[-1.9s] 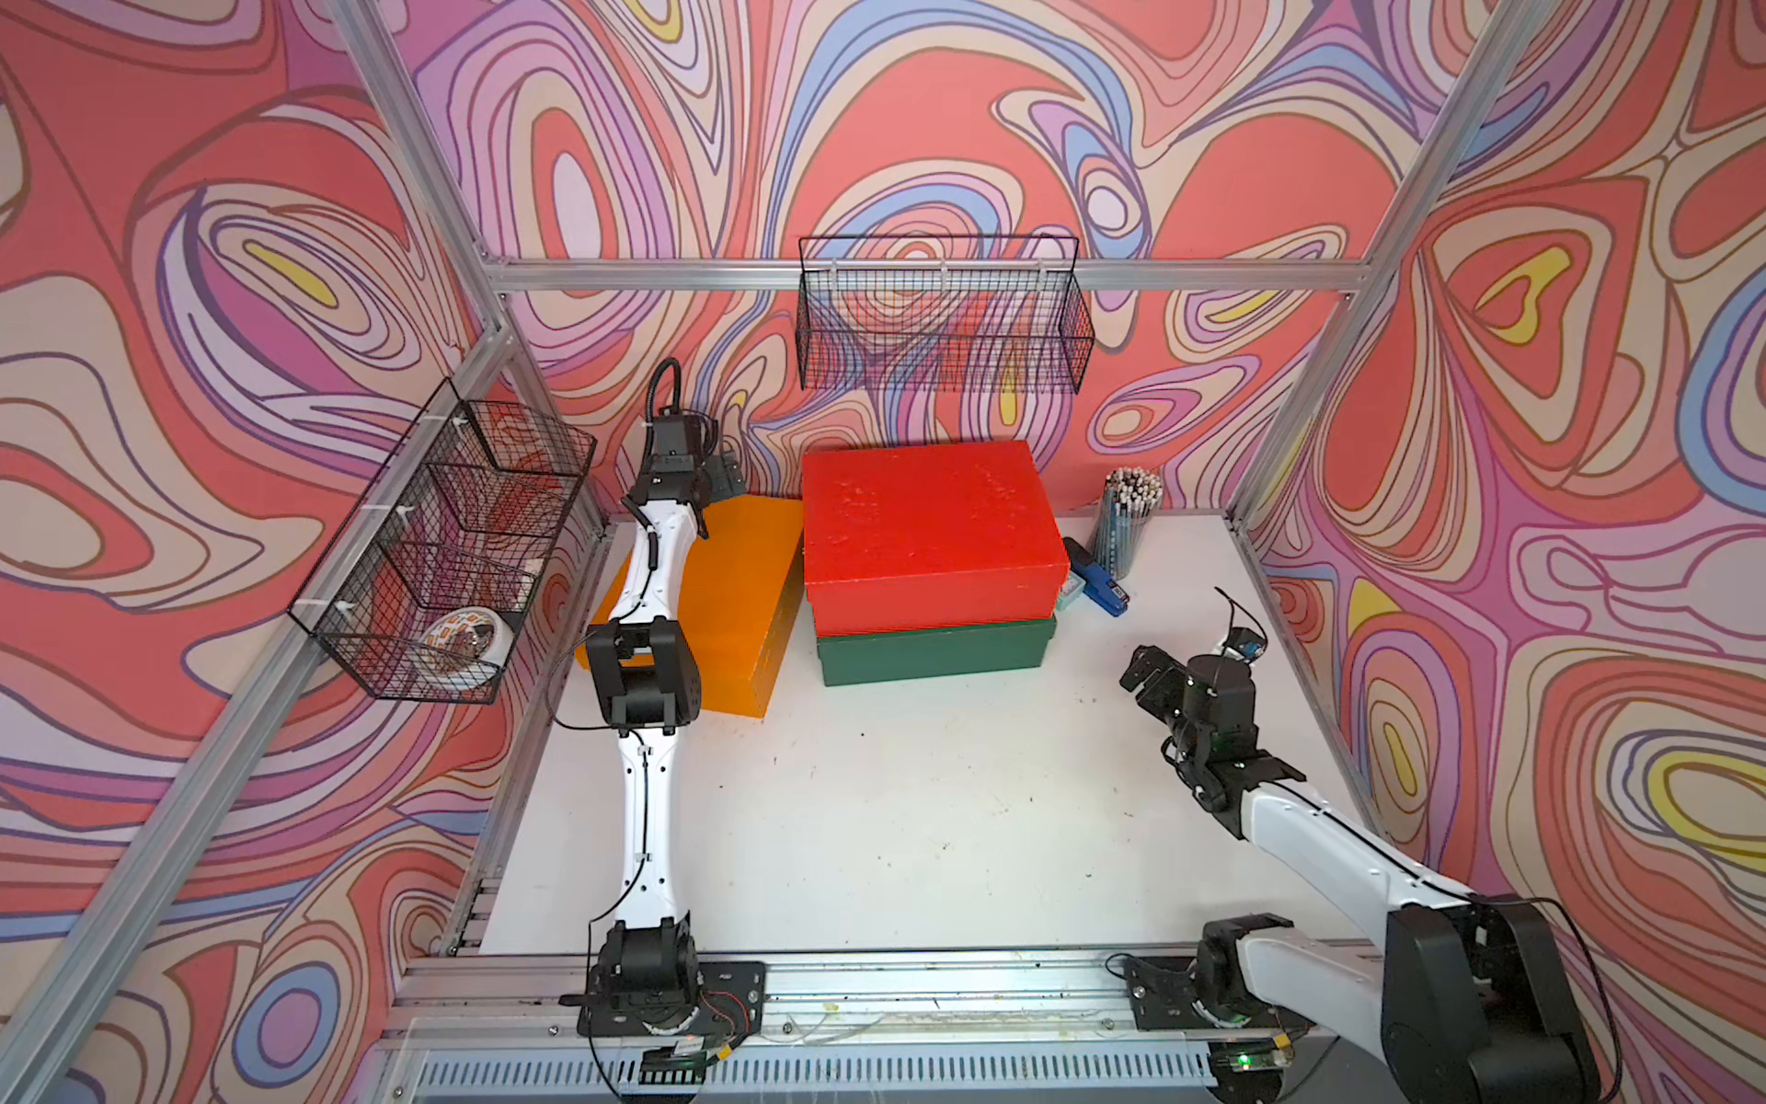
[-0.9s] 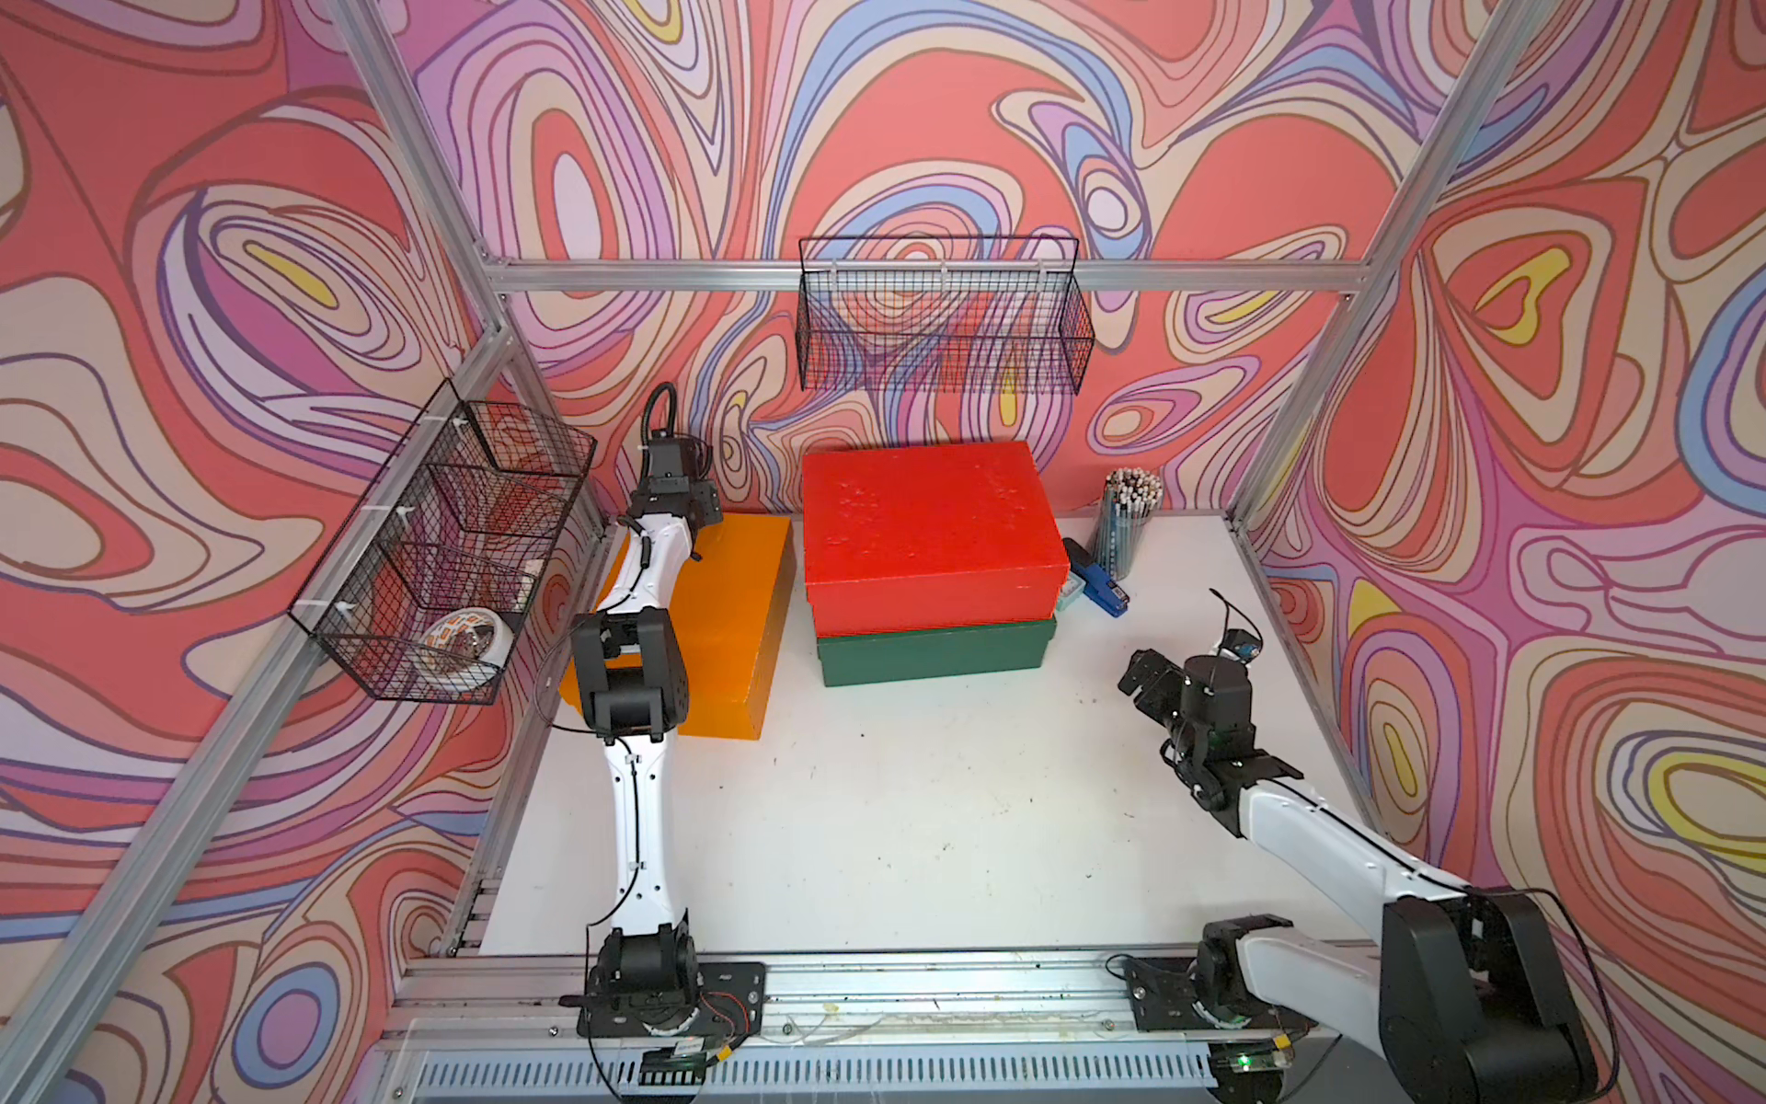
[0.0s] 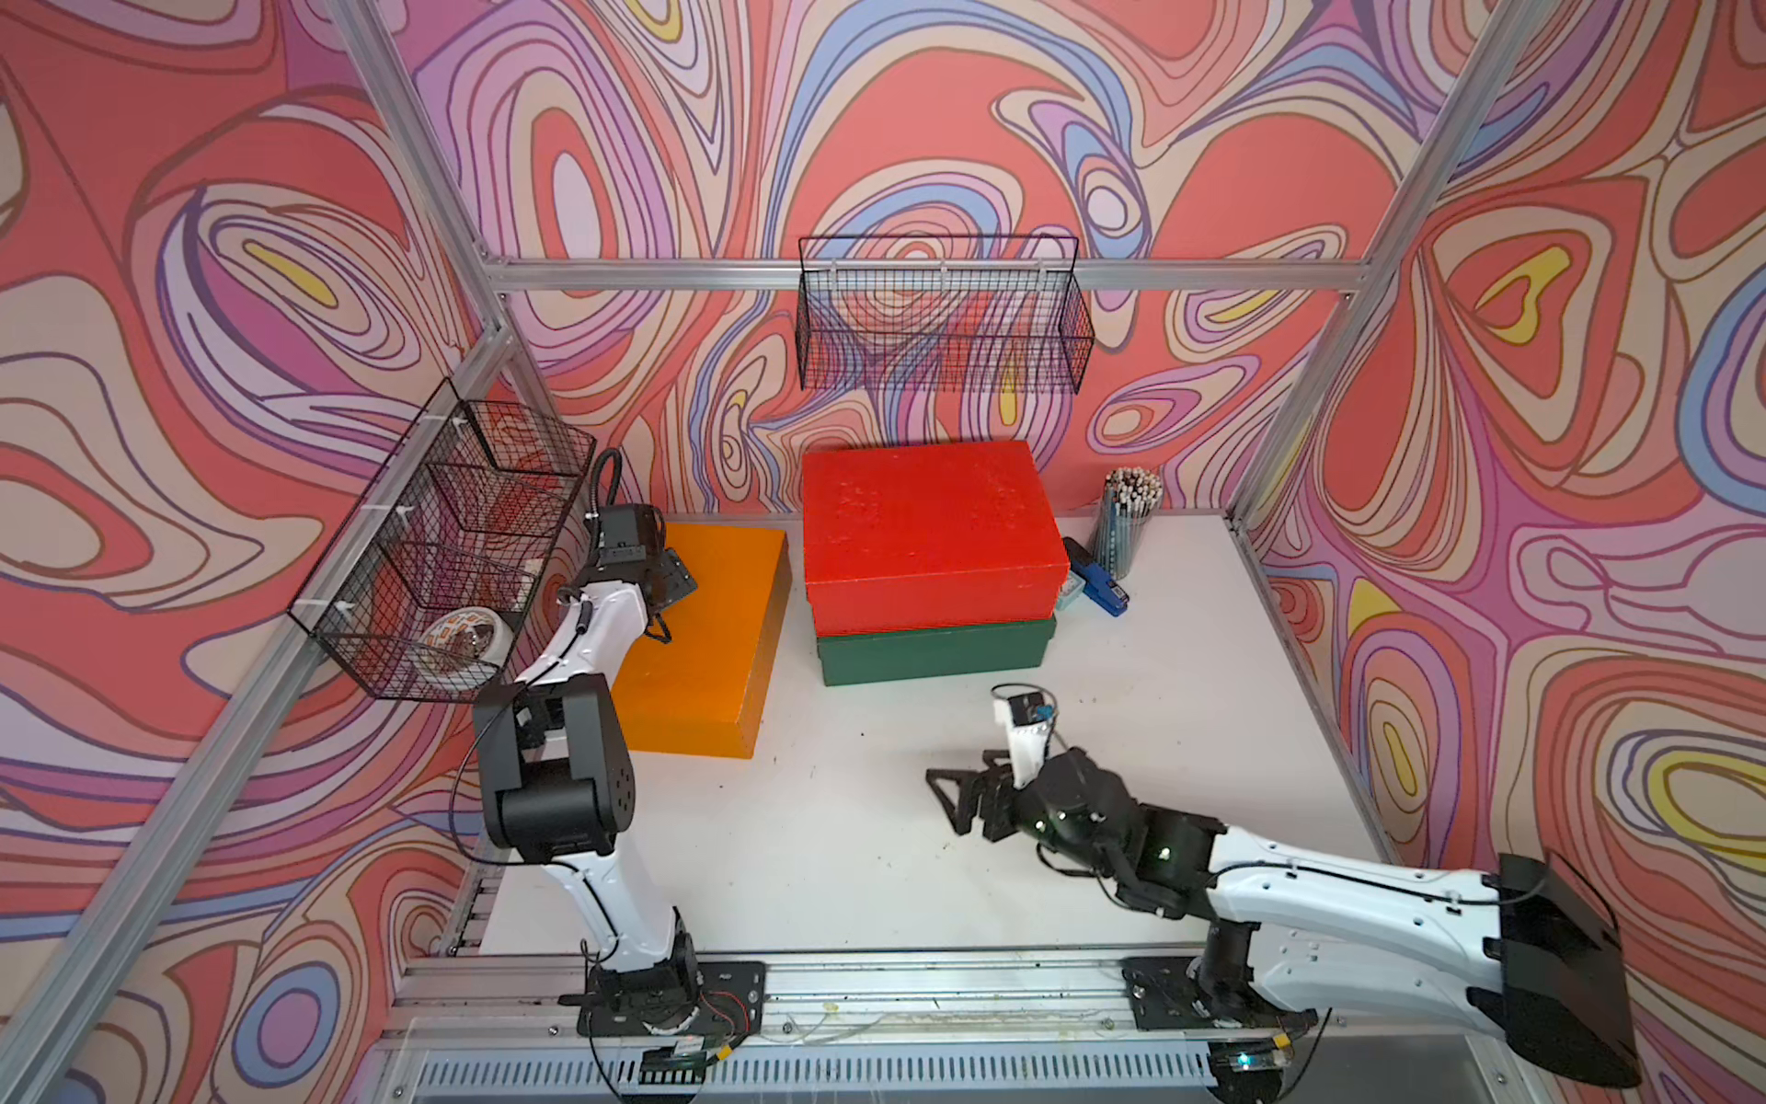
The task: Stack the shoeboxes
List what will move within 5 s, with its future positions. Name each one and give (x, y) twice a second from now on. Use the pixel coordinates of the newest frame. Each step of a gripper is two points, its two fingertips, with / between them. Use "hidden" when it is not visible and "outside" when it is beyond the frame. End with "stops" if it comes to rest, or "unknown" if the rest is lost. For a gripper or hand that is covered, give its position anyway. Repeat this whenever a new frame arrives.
orange shoebox: (679, 638) (664, 640) (671, 668) (690, 707) (696, 710) (700, 693) (703, 690) (725, 703) (759, 731) (813, 725) (882, 720)
robot's left gripper: (624, 605)/(671, 577) (583, 618)/(639, 589) (595, 640)/(649, 606) (622, 711)/(672, 666) (628, 712)/(680, 664) (641, 587)/(695, 552) (638, 543)/(693, 522) (628, 591)/(684, 572) (621, 656)/(676, 624) (663, 689)/(715, 656) (739, 731)/(791, 706)
robot's right gripper: (930, 773)/(984, 756) (843, 800)/(898, 770) (826, 800)/(881, 765) (797, 798)/(850, 767) (766, 825)/(824, 788) (817, 772)/(875, 754) (797, 789)/(850, 767) (815, 774)/(866, 760) (868, 775)/(920, 767) (931, 744)/(983, 749) (1006, 720)/(1056, 741)

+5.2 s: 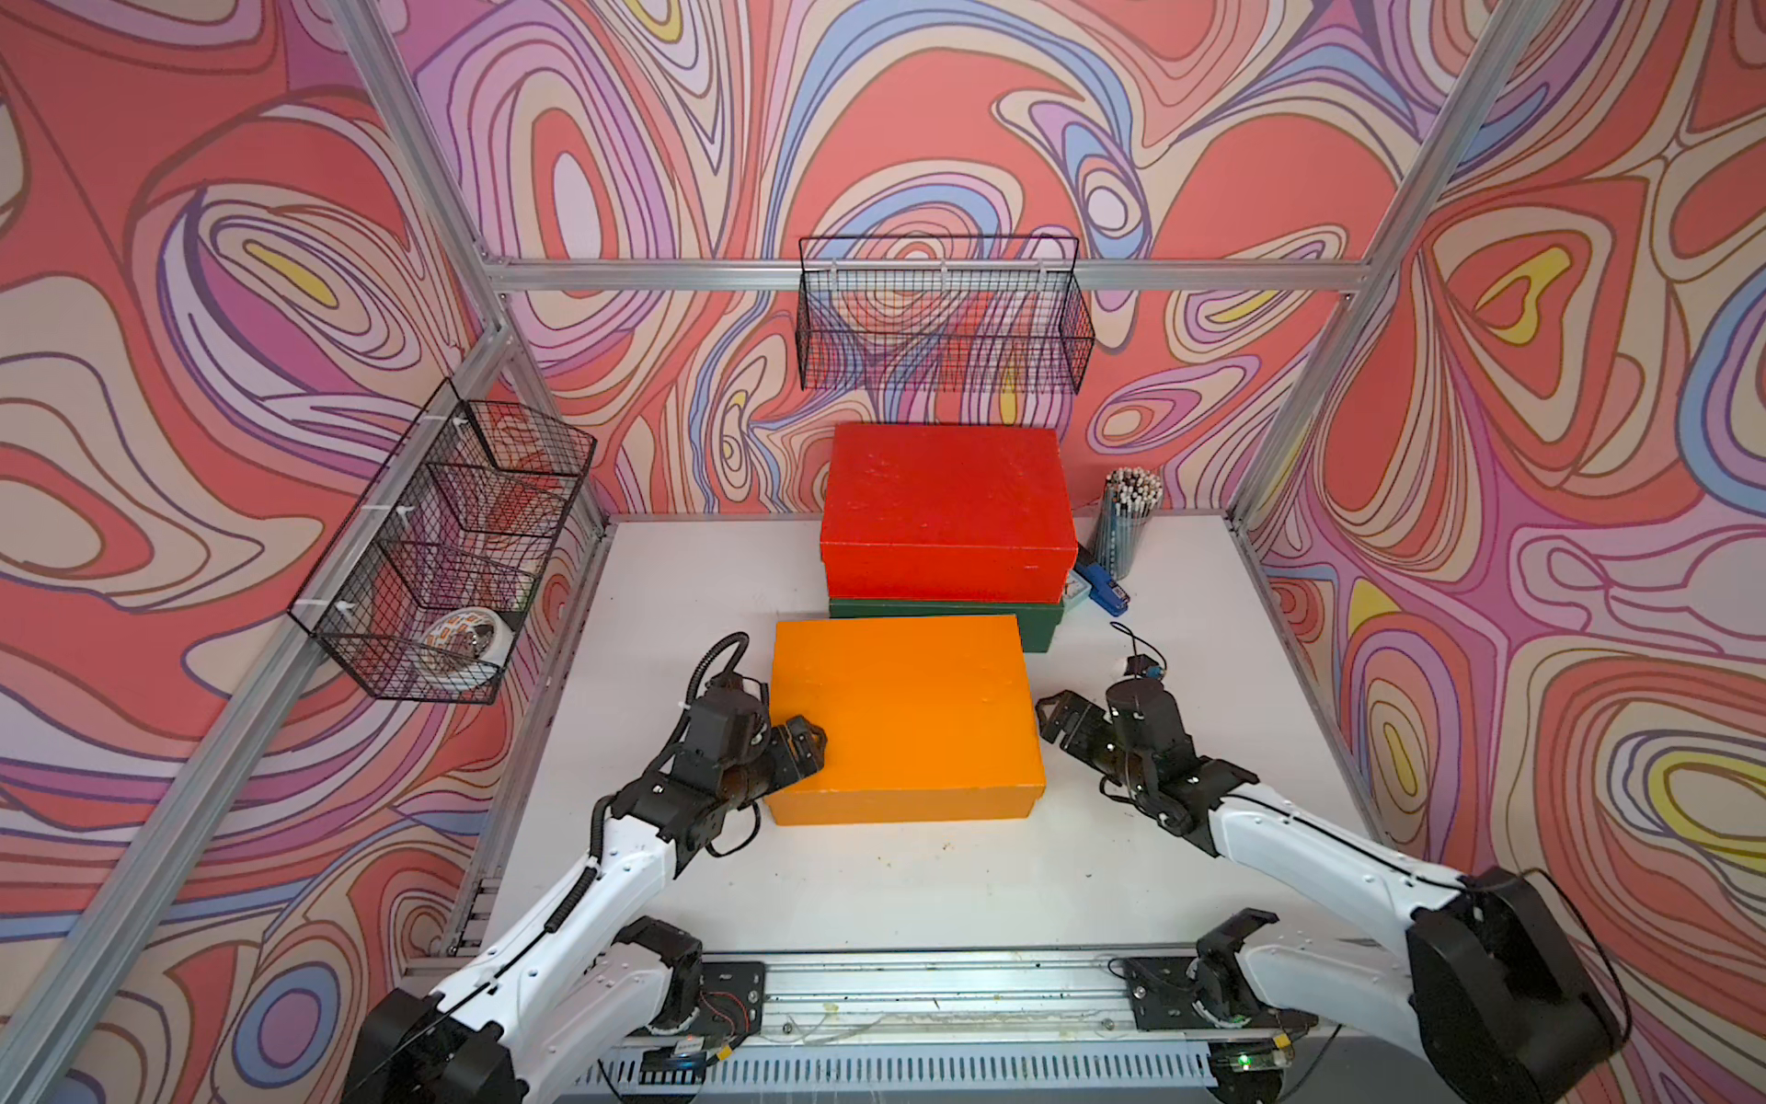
orange shoebox: (905, 718) (919, 726) (919, 726) (919, 726) (918, 726) (914, 726) (906, 732) (900, 734) (897, 684) (924, 582) (966, 500)
robot's left gripper: (771, 761)/(822, 737) (777, 749)/(836, 727) (758, 743)/(815, 715) (781, 758)/(832, 731) (785, 769)/(831, 733) (788, 773)/(833, 732) (782, 786)/(833, 742) (770, 787)/(831, 745) (761, 742)/(830, 704) (784, 631)/(860, 595) (835, 522)/(902, 486)
robot's right gripper: (1041, 704)/(1089, 732) (1079, 672)/(1129, 704) (1022, 686)/(1065, 709) (1004, 689)/(1044, 712) (990, 692)/(1028, 714) (986, 692)/(1024, 713) (972, 691)/(1012, 710) (968, 691)/(1010, 708) (975, 650)/(1021, 664) (992, 552)/(1051, 570) (1035, 462)/(1090, 489)

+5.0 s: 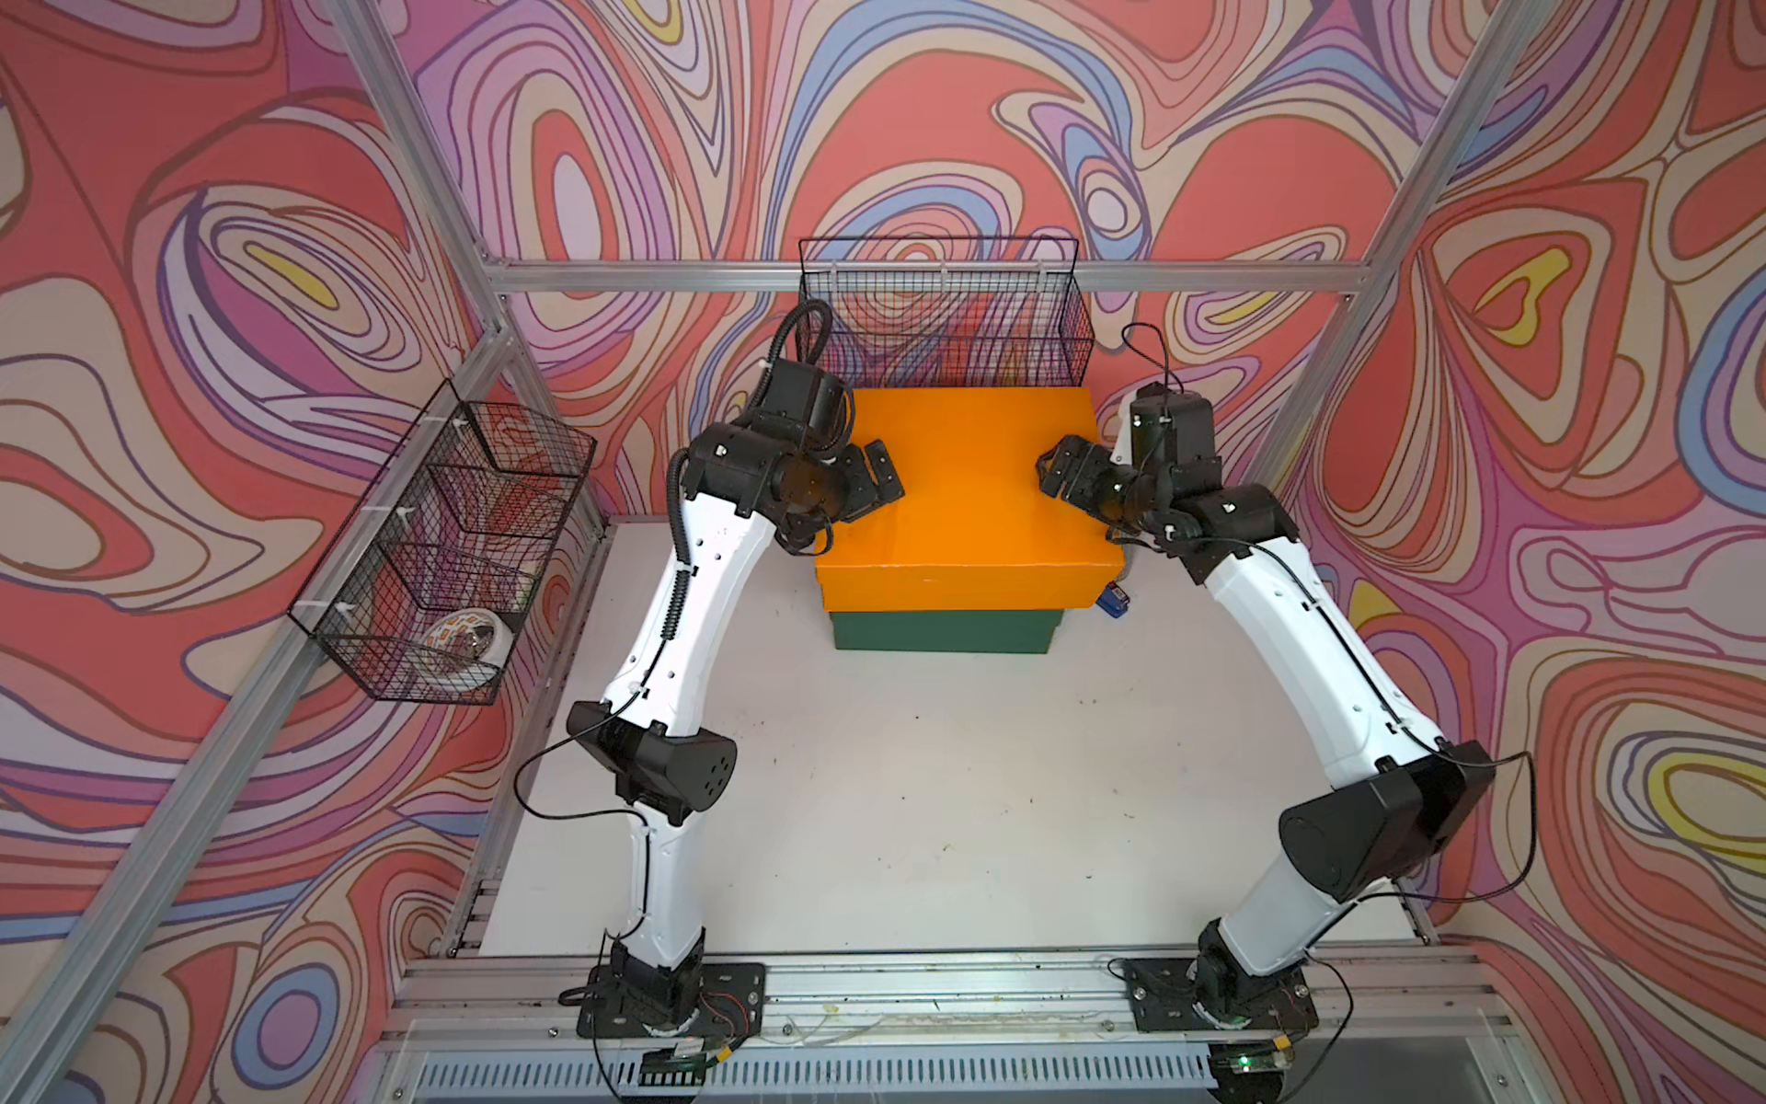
orange shoebox: (966, 500) (965, 498) (956, 551) (928, 714) (943, 769) (964, 736) (966, 726) (966, 726) (966, 753) stops
robot's left gripper: (835, 522)/(902, 486) (838, 506)/(893, 460) (820, 550)/(887, 512) (791, 767)/(861, 737) (806, 802)/(874, 778) (812, 691)/(878, 669) (793, 666)/(854, 638) (829, 676)/(879, 650) (834, 737)/(885, 714) (788, 666)/(844, 637) (803, 596)/(818, 576)
robot's right gripper: (1035, 462)/(1090, 489) (1036, 451)/(1088, 480) (1037, 485)/(1090, 509) (983, 695)/(1041, 704) (985, 734)/(1049, 746) (1048, 640)/(1104, 669) (1044, 631)/(1091, 660) (1039, 643)/(1077, 669) (1043, 693)/(1080, 720) (1085, 625)/(1122, 656) (1078, 582)/(1093, 600)

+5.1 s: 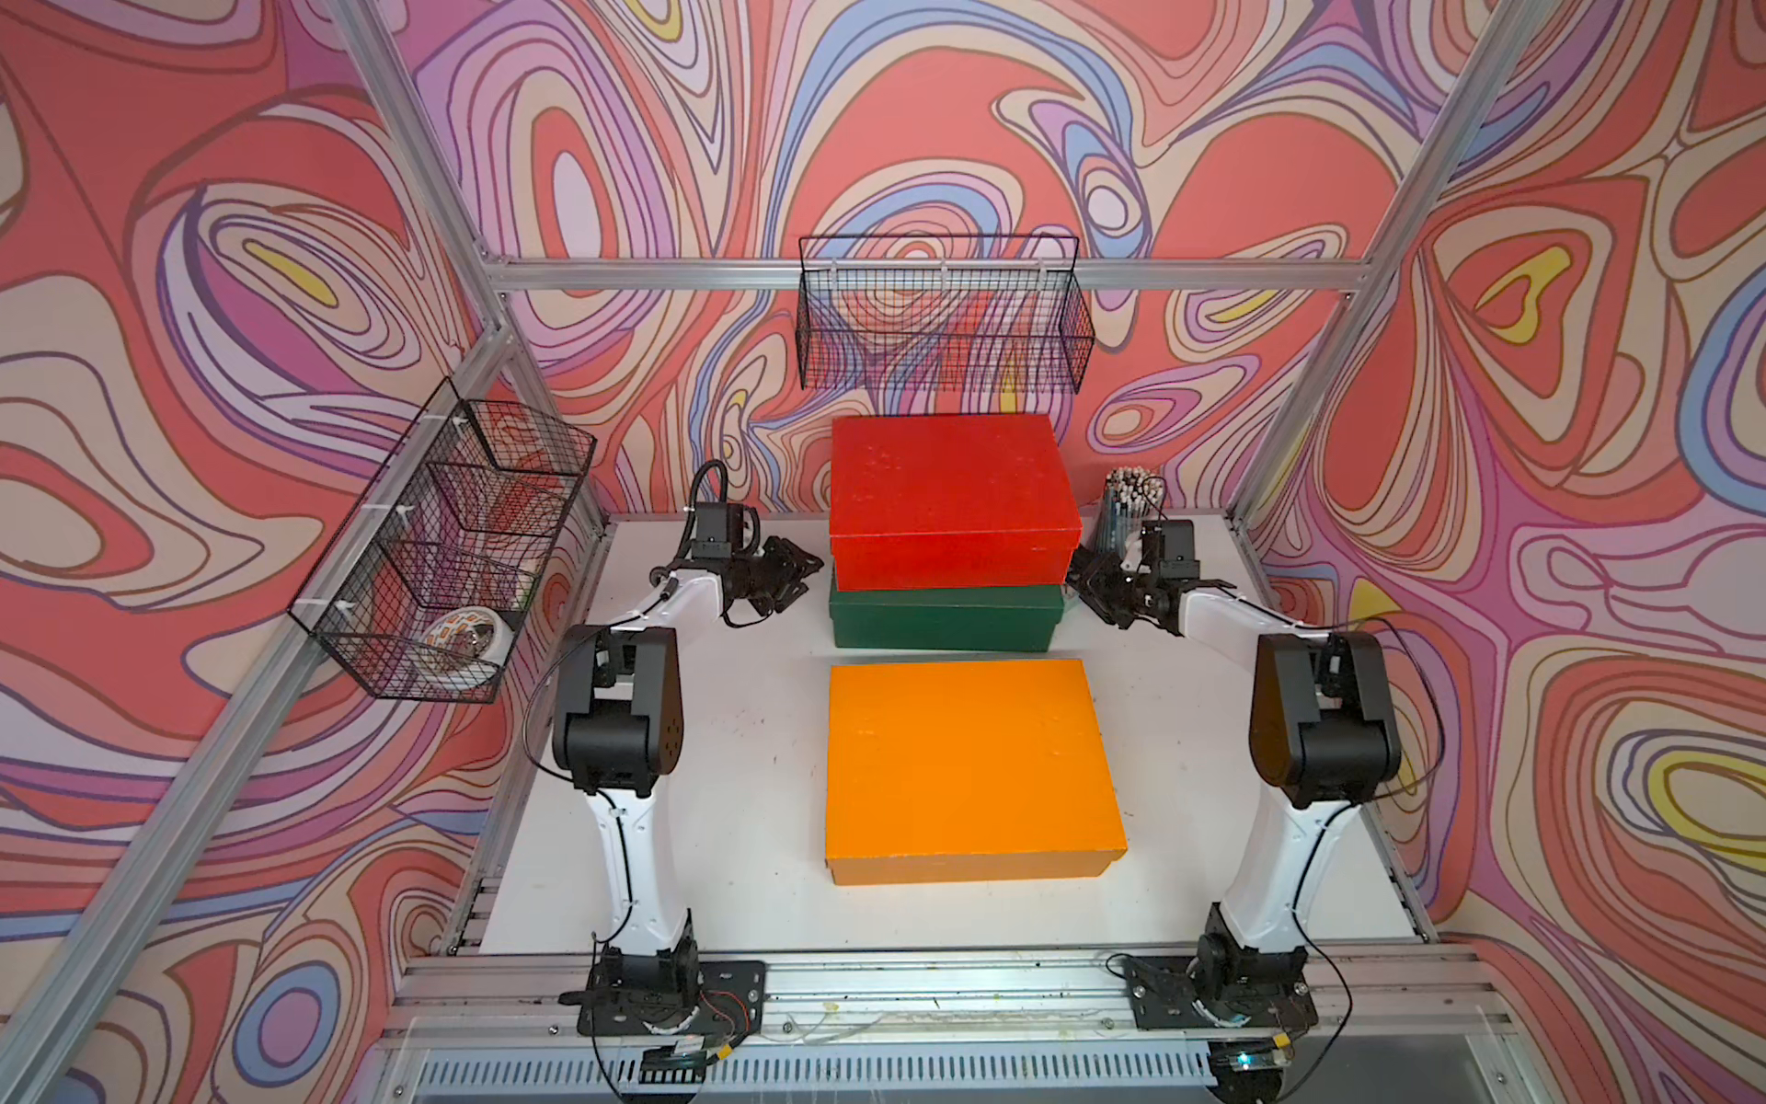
red shoebox: (952, 505) (955, 507) (963, 526) (966, 551) (965, 562) (969, 560) (971, 564) (969, 578) stops
green shoebox: (944, 577) (947, 578) (949, 596) (949, 619) stops
robot's left gripper: (807, 585)/(823, 562) (823, 578)/(837, 554) (839, 607)/(854, 586) (832, 647)/(847, 626) (832, 658)/(851, 633) (814, 616)/(834, 588) (826, 580)/(847, 553) (817, 600)/(839, 574) (814, 611)/(836, 584) stops
robot's right gripper: (1068, 577)/(1082, 594) (1054, 583)/(1065, 600) (1056, 616)/(1068, 633) (1059, 646)/(1073, 663) (1088, 640)/(1102, 660) (1121, 576)/(1135, 598) (1092, 544)/(1106, 565) (1083, 587)/(1100, 607) stops

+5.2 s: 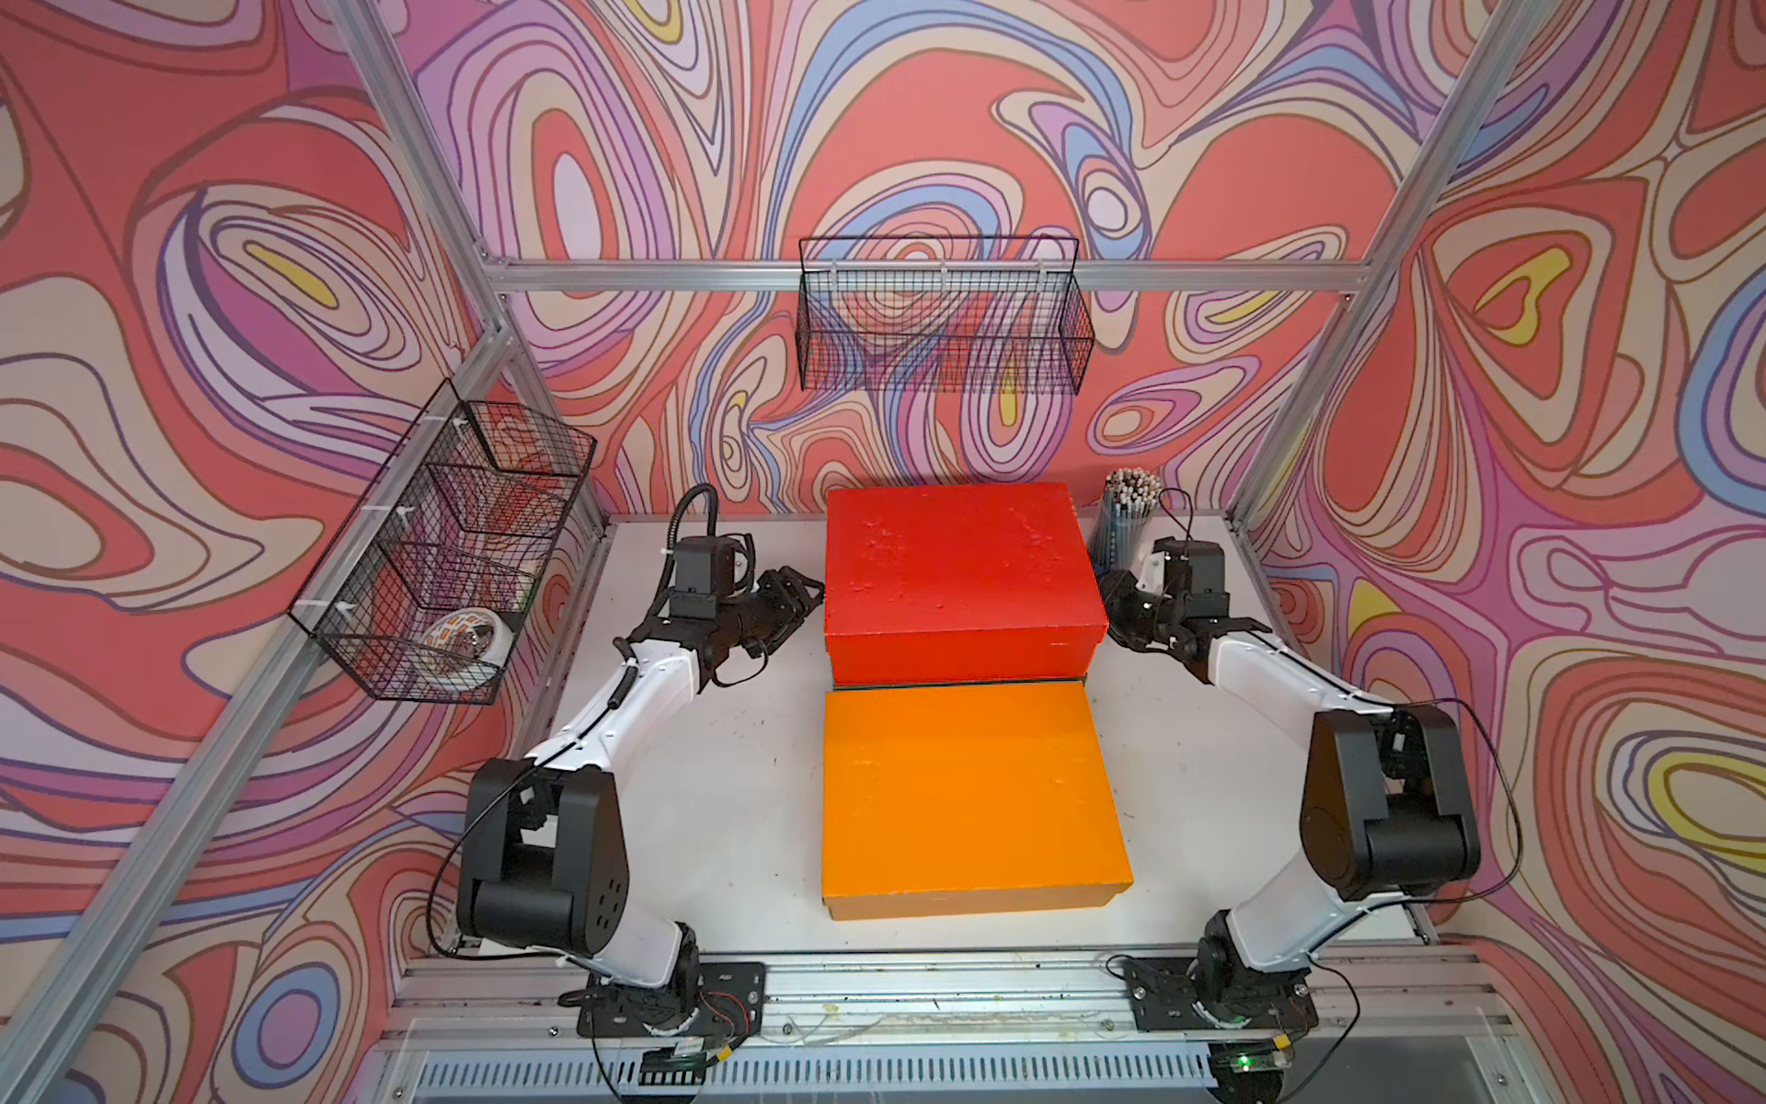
orange shoebox: (971, 798) (971, 798) (971, 798) (971, 798) (965, 796) (957, 797) (936, 804) (925, 744) (912, 629) (922, 544) (952, 522)
robot's left gripper: (804, 616)/(828, 590) (795, 628)/(826, 593) (759, 677)/(793, 640) (771, 795)/(806, 761) (812, 821)/(850, 792) (829, 799)/(868, 776) (804, 817)/(852, 795) (783, 767)/(839, 745) (774, 653)/(841, 625) (779, 546)/(853, 510) (813, 522)/(874, 486)
robot's right gripper: (1070, 589)/(1087, 608) (1078, 590)/(1098, 612) (1131, 613)/(1153, 641) (1076, 722)/(1109, 752) (1053, 742)/(1085, 768) (1044, 729)/(1078, 752) (1012, 742)/(1051, 759) (1009, 675)/(1051, 690) (1010, 527)/(1061, 545) (1011, 394)/(1062, 418) (1010, 415)/(1052, 440)

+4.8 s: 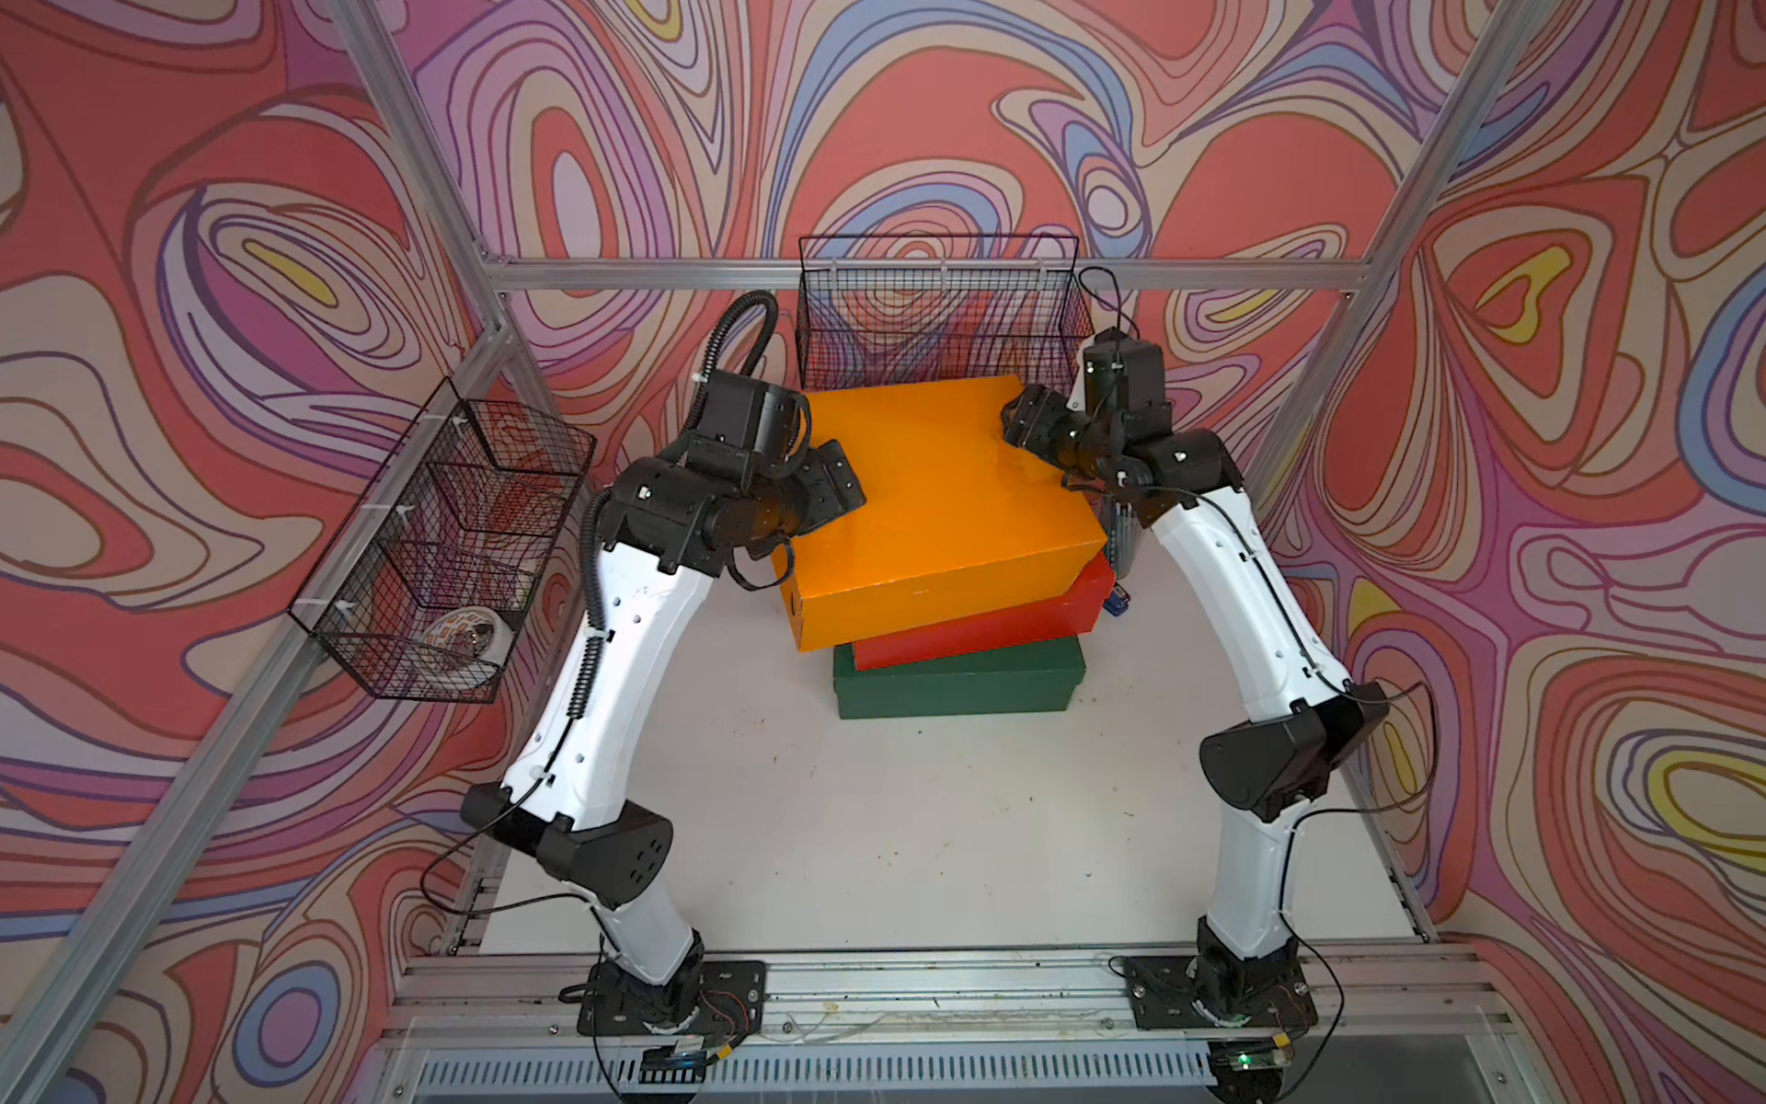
orange shoebox: (941, 513) (964, 518) (984, 513) (980, 508) (969, 507) (972, 513) (969, 517) (964, 523) (982, 519) (982, 519) (963, 524)
robot's left gripper: (797, 518)/(864, 482) (824, 518)/(878, 482) (854, 511)/(901, 472) (846, 510)/(888, 469) (828, 522)/(867, 480) (824, 525)/(862, 483) (807, 549)/(841, 506) (804, 549)/(836, 504) (835, 514)/(867, 470) (743, 558)/(776, 506) (790, 630)/(821, 591)
robot's right gripper: (1000, 413)/(1045, 436) (1018, 412)/(1062, 439) (1058, 401)/(1105, 440) (1052, 402)/(1101, 436) (1062, 422)/(1112, 453) (1087, 435)/(1131, 471) (1146, 468)/(1174, 503) (1117, 531)/(1136, 559) (1090, 540)/(1109, 566) (1088, 552)/(1106, 577) (1075, 558)/(1095, 581)

